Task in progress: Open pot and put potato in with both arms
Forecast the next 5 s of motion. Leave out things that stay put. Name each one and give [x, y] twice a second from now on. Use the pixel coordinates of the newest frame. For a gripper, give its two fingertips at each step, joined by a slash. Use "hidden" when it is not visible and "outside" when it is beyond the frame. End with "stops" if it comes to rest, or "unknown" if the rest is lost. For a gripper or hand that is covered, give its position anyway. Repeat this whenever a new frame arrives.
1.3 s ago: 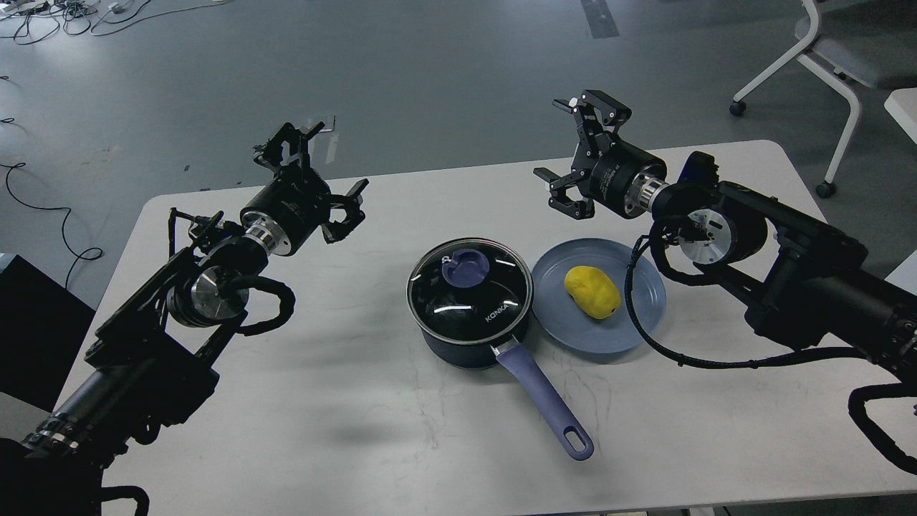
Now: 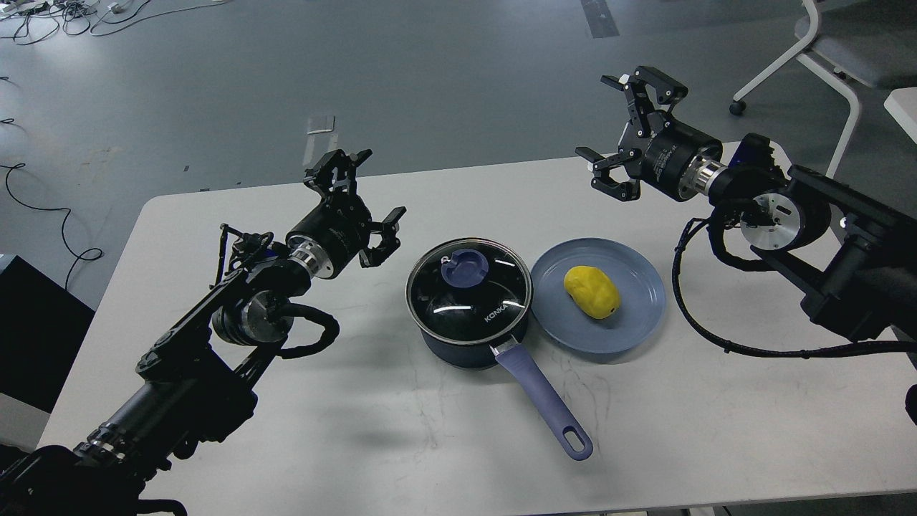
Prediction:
robot's left gripper: [371, 151]/[405, 202] [376, 113]/[412, 165] [361, 108]/[399, 160] [348, 36]/[346, 75] [500, 209]/[460, 160] [515, 288]/[488, 226] [530, 298]/[502, 241] [511, 282]/[479, 233] [507, 285]/[475, 239] [507, 289]/[486, 256] [498, 281]/[483, 259]
robot's right gripper: [600, 78]/[575, 145] [604, 67]/[578, 134] [608, 65]/[582, 132] [676, 50]/[639, 116] [698, 92]/[661, 153] [703, 93]/[667, 154] [706, 103]/[671, 163] [711, 107]/[675, 166] [710, 112]/[674, 170] [712, 120]/[676, 178] [704, 128]/[672, 186]

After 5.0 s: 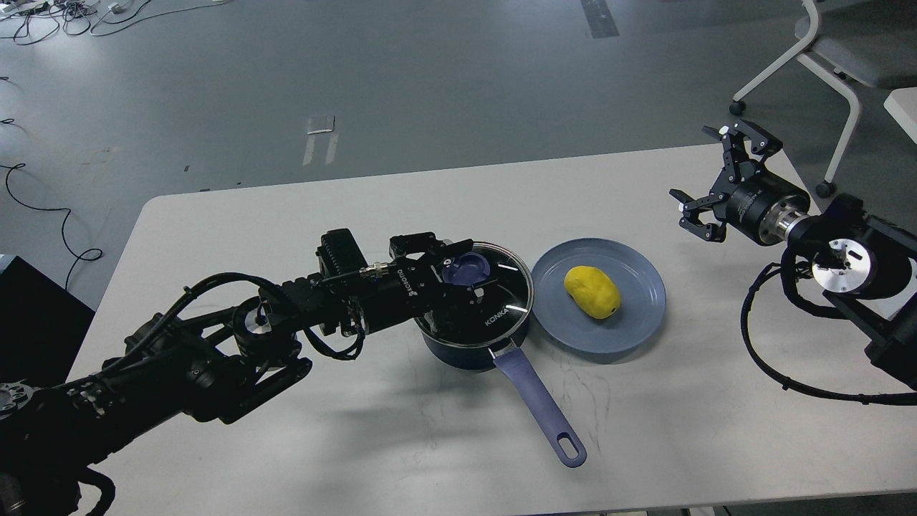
glass lid with blue knob: [471, 294] [464, 272] [426, 270] [361, 293] [321, 307] [322, 313] stops
yellow potato: [592, 291] [592, 291] [592, 291] [592, 291] [592, 291] [592, 291] [592, 291] [592, 291] [590, 292] [568, 257] [517, 233]
robot's left gripper: [498, 281]/[483, 259] [498, 254]/[482, 231] [418, 230]/[401, 208] [355, 284]/[336, 268] [345, 293]/[312, 270] [340, 287]/[299, 264] [287, 71]/[274, 111] [317, 64]/[344, 126] [298, 85]/[325, 146] [282, 86]/[312, 145] [281, 85]/[311, 144]
robot's right gripper: [704, 128]/[672, 186] [707, 124]/[674, 182] [701, 111]/[668, 170] [700, 114]/[667, 173] [696, 121]/[666, 179] [697, 120]/[667, 179] [623, 147]/[643, 188] [601, 260]/[639, 251] [574, 291]/[603, 280] [574, 280]/[581, 276] [457, 246]/[471, 232]

